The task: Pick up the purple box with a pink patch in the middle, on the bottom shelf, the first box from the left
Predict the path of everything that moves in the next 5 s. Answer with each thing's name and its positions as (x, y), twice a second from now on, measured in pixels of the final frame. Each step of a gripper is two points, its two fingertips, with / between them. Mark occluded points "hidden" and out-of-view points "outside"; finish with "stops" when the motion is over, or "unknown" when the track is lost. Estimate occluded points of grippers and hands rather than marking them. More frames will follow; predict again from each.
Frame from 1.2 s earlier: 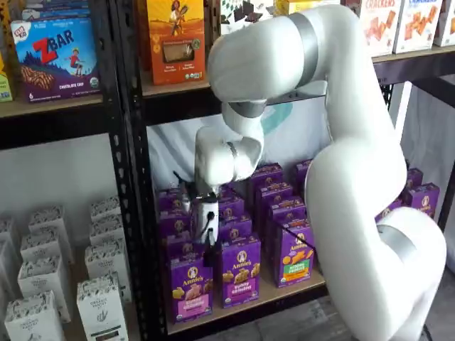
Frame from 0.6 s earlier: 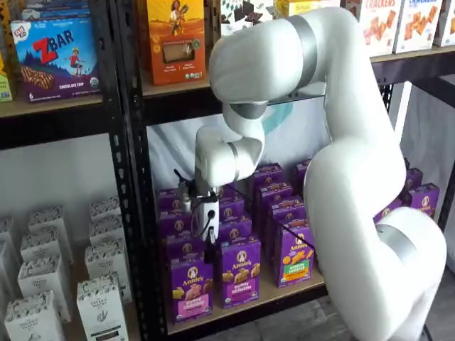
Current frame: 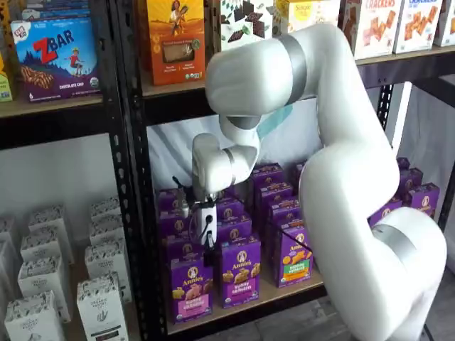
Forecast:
purple box with pink patch: (191, 288) (191, 288) (191, 288) (191, 288) (191, 288) (191, 288) (191, 289) (192, 290) (193, 291) (195, 295) (198, 299)
robot gripper: (208, 266)/(203, 256) (206, 271)/(200, 257) (206, 277)/(199, 262) (205, 283)/(197, 266) (205, 285)/(197, 268) (205, 286)/(197, 270) (204, 286)/(198, 272) (205, 285)/(200, 275) (205, 284)/(201, 274) (207, 285)/(202, 275) (209, 288)/(205, 278)

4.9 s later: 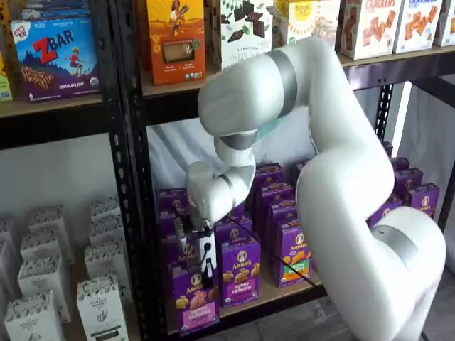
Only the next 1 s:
purple box with pink patch: (196, 298) (204, 302) (220, 301)
robot gripper: (208, 287)/(203, 277) (217, 290)/(213, 280) (234, 289)/(229, 279)

